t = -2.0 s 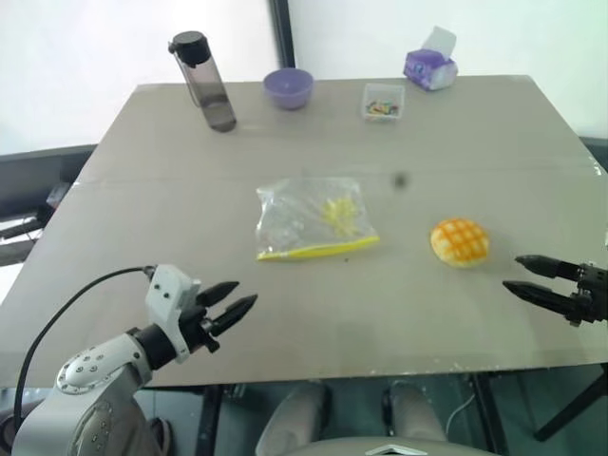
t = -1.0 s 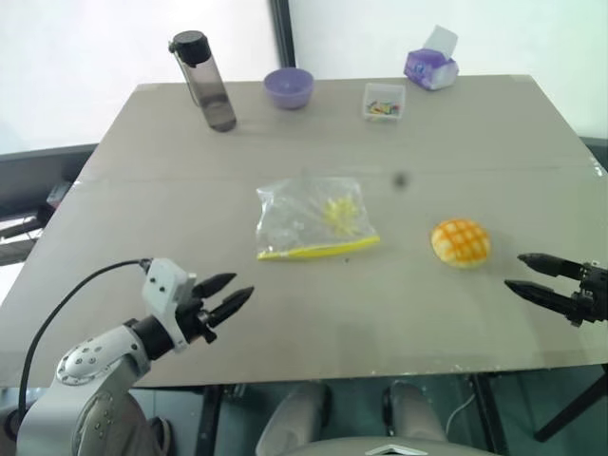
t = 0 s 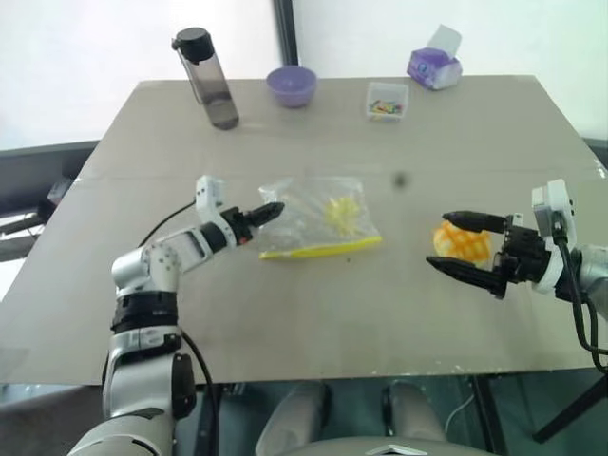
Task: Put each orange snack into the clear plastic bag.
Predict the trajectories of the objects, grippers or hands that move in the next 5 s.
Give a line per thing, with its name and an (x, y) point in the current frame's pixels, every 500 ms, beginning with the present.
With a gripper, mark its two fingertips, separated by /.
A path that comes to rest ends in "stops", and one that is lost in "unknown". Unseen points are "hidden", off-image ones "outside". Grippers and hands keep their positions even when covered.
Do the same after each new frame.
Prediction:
clear plastic zip bag with yellow seal: (316, 218) (352, 227) (368, 229) (355, 227) (347, 208) (339, 171) (332, 165) (330, 165) (329, 164) (341, 171) (353, 177)
round orange bun: (462, 242) (462, 242) (462, 242) (459, 240) (457, 239) (456, 239) stops
left gripper: (279, 210)/(284, 204) (310, 229)/(316, 225) (329, 226)/(335, 221) (323, 231)/(329, 227) (308, 205)/(317, 208) (297, 166)/(312, 184) (311, 197)/(316, 217) (313, 193)/(317, 211) (314, 189)/(317, 206) (316, 188)/(318, 199) (317, 186)/(319, 191)
right gripper: (442, 216)/(426, 258) (436, 214)/(418, 256) (401, 238)/(389, 283) (395, 232)/(392, 253) (390, 214)/(390, 221) (381, 179)/(376, 185) (376, 171)/(371, 177) (375, 170)/(370, 176) (374, 167)/(369, 174) (382, 165)/(375, 178) (390, 164)/(381, 182)

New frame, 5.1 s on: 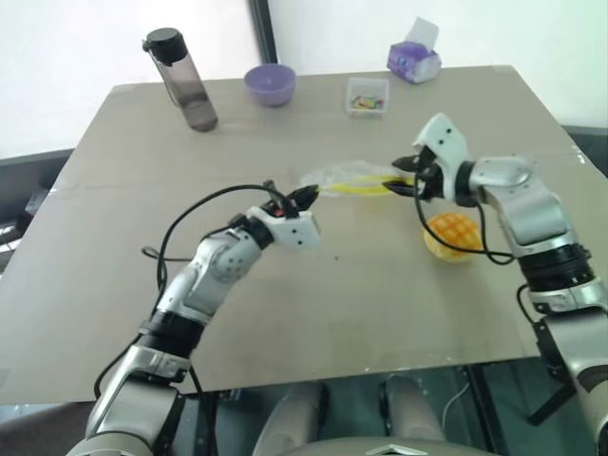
round orange bun: (452, 237) (452, 237) (452, 237) (452, 237) (452, 237) (456, 238) (458, 238) (443, 229) (424, 216) (405, 203) (408, 203)
left gripper: (317, 186)/(319, 190) (323, 190)/(325, 194) (331, 193)/(333, 197) (345, 203)/(347, 206) (336, 198)/(338, 200) (336, 197)/(338, 199) (336, 197)/(338, 199) (340, 197)/(341, 200) (344, 198)/(346, 201) (348, 199)/(350, 201) (353, 201)/(355, 204)
right gripper: (391, 163)/(382, 183) (394, 170)/(387, 183) (386, 178)/(384, 181) (382, 178)/(362, 199) (383, 171)/(367, 216) (473, 199)/(441, 220) (476, 227)/(447, 247) (459, 221)/(440, 235) (438, 211)/(425, 222) (418, 200)/(410, 209) (420, 200)/(412, 207)

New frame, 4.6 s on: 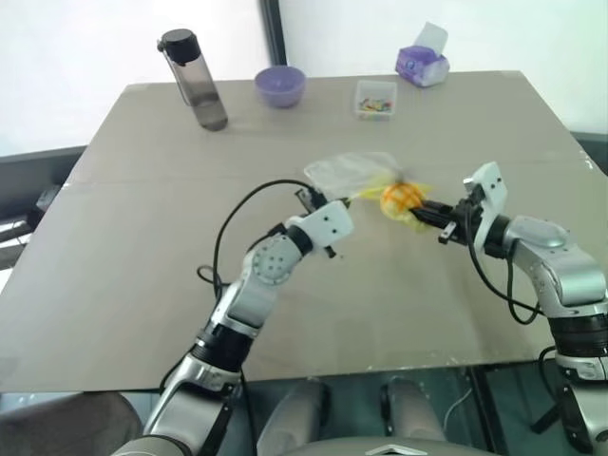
clear plastic zip bag with yellow seal: (364, 179) (367, 181) (370, 184) (372, 190) (375, 195) (377, 200) (380, 200) (382, 199) (382, 199) (383, 196) (401, 183)
round orange bun: (405, 205) (409, 202) (409, 200) (401, 197) (394, 195) (384, 200) (385, 204) (386, 205) (385, 205) (386, 202) (395, 185)
left gripper: (348, 199)/(350, 201) (354, 202)/(356, 205) (361, 207)/(363, 210) (370, 214)/(372, 218) (378, 221)/(380, 225) (385, 226)/(387, 230) (371, 209)/(374, 213) (365, 202)/(368, 205) (366, 204)/(369, 207) (366, 202)/(369, 205) (366, 176)/(369, 180)
right gripper: (417, 201)/(409, 210) (421, 200)/(413, 206) (421, 198)/(414, 203) (414, 197)/(407, 202) (407, 197)/(401, 201) (395, 198)/(389, 204) (420, 190)/(406, 211) (439, 186)/(423, 215) (441, 192)/(432, 211) (439, 194)/(437, 199) (452, 169)/(449, 177)

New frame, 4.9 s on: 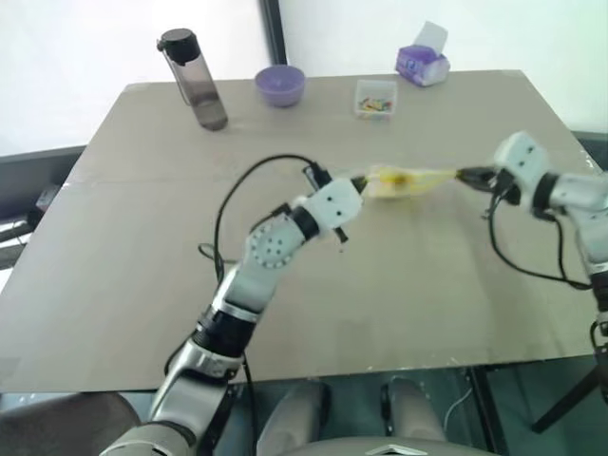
clear plastic zip bag with yellow seal: (400, 182) (405, 188) (409, 193) (413, 195) (414, 195) (413, 196) (411, 196) (410, 196) (409, 197) (406, 197) (401, 198)
round orange bun: (393, 183) (402, 194) (411, 204) stops
left gripper: (365, 177)/(368, 180) (370, 175)/(372, 179) (375, 172)/(377, 177) (382, 170)/(383, 175) (382, 171)/(383, 176) (384, 170)/(385, 175) (382, 171)/(383, 176) (381, 172)/(382, 176) (380, 173)/(381, 177) (371, 175)/(371, 179) (361, 177)/(361, 181)
right gripper: (457, 171)/(455, 176) (430, 162)/(427, 181) (403, 152)/(399, 186) (392, 148)/(390, 185) (388, 153)/(387, 184) (387, 168)/(387, 175) (385, 169)/(385, 175) (383, 169)/(383, 176) (382, 169)/(382, 177) (392, 170)/(392, 178) (422, 170)/(422, 179)

